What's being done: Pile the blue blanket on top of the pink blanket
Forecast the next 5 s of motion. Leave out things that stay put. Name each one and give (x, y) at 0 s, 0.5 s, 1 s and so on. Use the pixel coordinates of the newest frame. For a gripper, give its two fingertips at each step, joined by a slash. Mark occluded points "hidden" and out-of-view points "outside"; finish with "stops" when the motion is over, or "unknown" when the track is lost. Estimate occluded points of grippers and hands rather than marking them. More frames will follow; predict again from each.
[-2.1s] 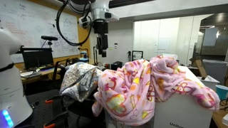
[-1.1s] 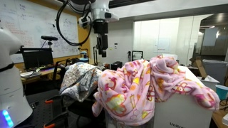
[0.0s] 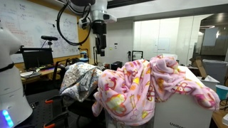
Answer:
gripper: (103, 56)/(99, 54) (99, 56)/(96, 54) (93, 58)/(91, 55) (84, 64)/(83, 59) (80, 69)/(79, 64) (80, 75)/(78, 69) (80, 80)/(76, 74) (77, 85)/(73, 78) (79, 89)/(74, 82) (79, 88)/(74, 82) (78, 87)/(73, 81)

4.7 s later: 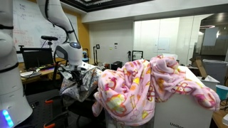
blue floral quilted blanket: (83, 82) (83, 82) (83, 82) (83, 82) (83, 82) (82, 81) (82, 79) (83, 76) (87, 71) (92, 66) (99, 61)
gripper: (79, 87)/(73, 81) (78, 88)/(72, 82) (77, 90)/(72, 85) (76, 88)/(74, 87) (74, 88)/(74, 88) (73, 85)/(73, 85) (76, 77)/(76, 77) (82, 62)/(81, 62) (90, 53)/(89, 53) (97, 49)/(96, 49) (103, 45)/(102, 45)

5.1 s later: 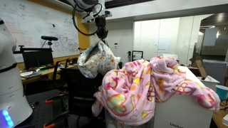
blue floral quilted blanket: (99, 61) (109, 55) (115, 50) (118, 48) (121, 45) (127, 41) (132, 37) (139, 35) (147, 34) (148, 35) (144, 38)
gripper: (104, 44)/(104, 44) (116, 34)/(116, 34) (126, 26)/(126, 26) (131, 20)/(131, 20) (135, 14)/(135, 14) (141, 5)/(141, 6) outside outside outside outside outside

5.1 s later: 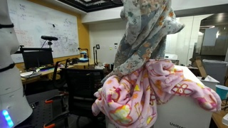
blue floral quilted blanket: (144, 38) (135, 49) (136, 51) (140, 55) (141, 56) (141, 57) (140, 58) (141, 58) (142, 61) (139, 75) (135, 82)
gripper: outside (143, 21)/(143, 21) (147, 22)/(147, 23) (155, 29)/(155, 29) (156, 34)/(155, 35) (154, 35)/(153, 35) (152, 36)/(152, 37) (155, 32)/(153, 37) (163, 22)/(159, 29) (164, 12)/(157, 19) (144, 19)/(136, 23)

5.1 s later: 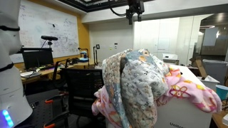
blue floral quilted blanket: (135, 84) (135, 84) (135, 84) (135, 84) (135, 84) (135, 83) (137, 83) (138, 83) stops
gripper: (139, 22)/(131, 25) (123, 34)/(114, 35) (104, 51)/(95, 49) (93, 69)/(84, 65) (99, 77)/(91, 75) (103, 75)/(97, 74) (110, 70)/(103, 71) (114, 69)/(108, 71) (118, 68)/(111, 70) (123, 73)/(118, 74) (127, 78)/(122, 79)

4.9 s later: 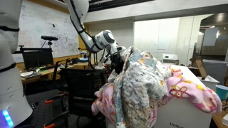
blue floral quilted blanket: (139, 84) (138, 87) (136, 88) (136, 87) (136, 86) (136, 87) (136, 88) (134, 91) (133, 94) (131, 96) (130, 95)
gripper: (126, 76)/(121, 78) (129, 83)/(124, 84) (130, 87)/(125, 88) (125, 81)/(120, 82) (120, 67)/(116, 68) (123, 56)/(120, 59) (128, 58)/(124, 61) (128, 74)/(124, 75) (128, 82)/(124, 82) (126, 91)/(123, 90) (125, 90)/(123, 90)

